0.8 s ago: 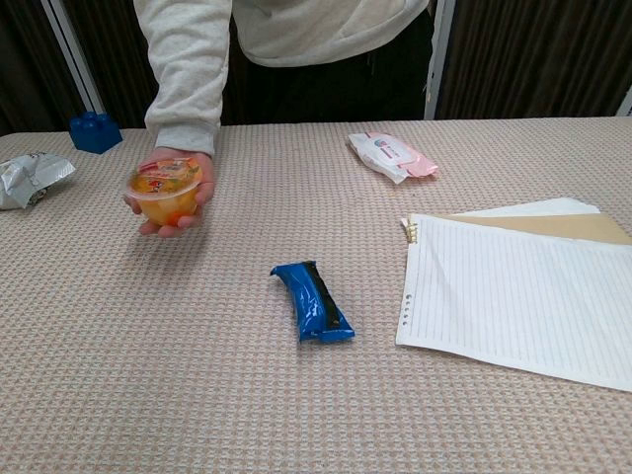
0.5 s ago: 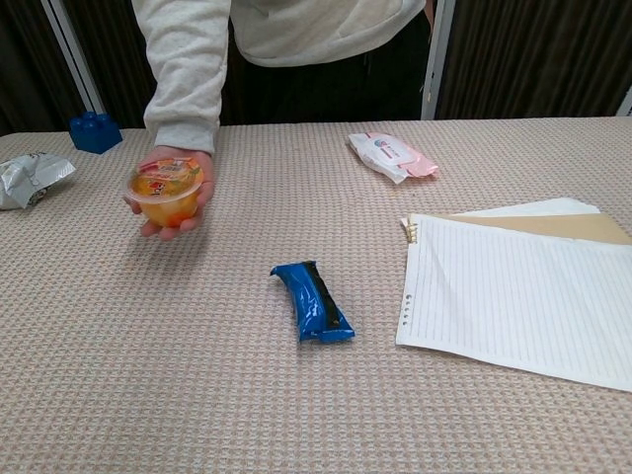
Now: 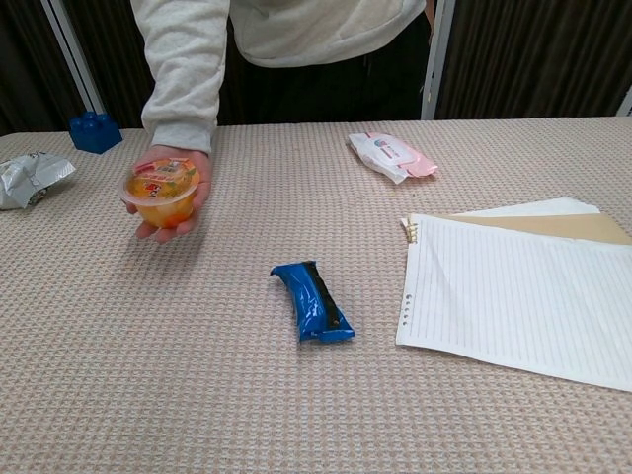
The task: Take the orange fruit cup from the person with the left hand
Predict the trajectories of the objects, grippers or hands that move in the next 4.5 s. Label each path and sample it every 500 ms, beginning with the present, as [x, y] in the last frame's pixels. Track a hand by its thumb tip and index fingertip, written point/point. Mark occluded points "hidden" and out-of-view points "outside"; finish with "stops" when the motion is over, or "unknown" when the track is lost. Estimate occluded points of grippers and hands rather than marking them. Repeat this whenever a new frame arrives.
orange fruit cup: [162, 193] [161, 192] [159, 192] [158, 191] [164, 184] [177, 159] [105, 167] [86, 227] [72, 276] [75, 278]
grey robot hand: outside outside [93, 202]/[178, 121] [137, 223]/[212, 149] [164, 213]/[209, 165] [186, 187]/[211, 151] [103, 200]/[137, 158] [76, 257]/[127, 205] [44, 284]/[109, 225] [0, 212]/[69, 152]
human hand: [131, 211]/[139, 236] [130, 211]/[138, 237] [128, 211]/[137, 237] [126, 211]/[134, 236] [131, 210]/[141, 231] [130, 212]/[156, 234] [127, 203]/[154, 233] [128, 202]/[154, 231] stops

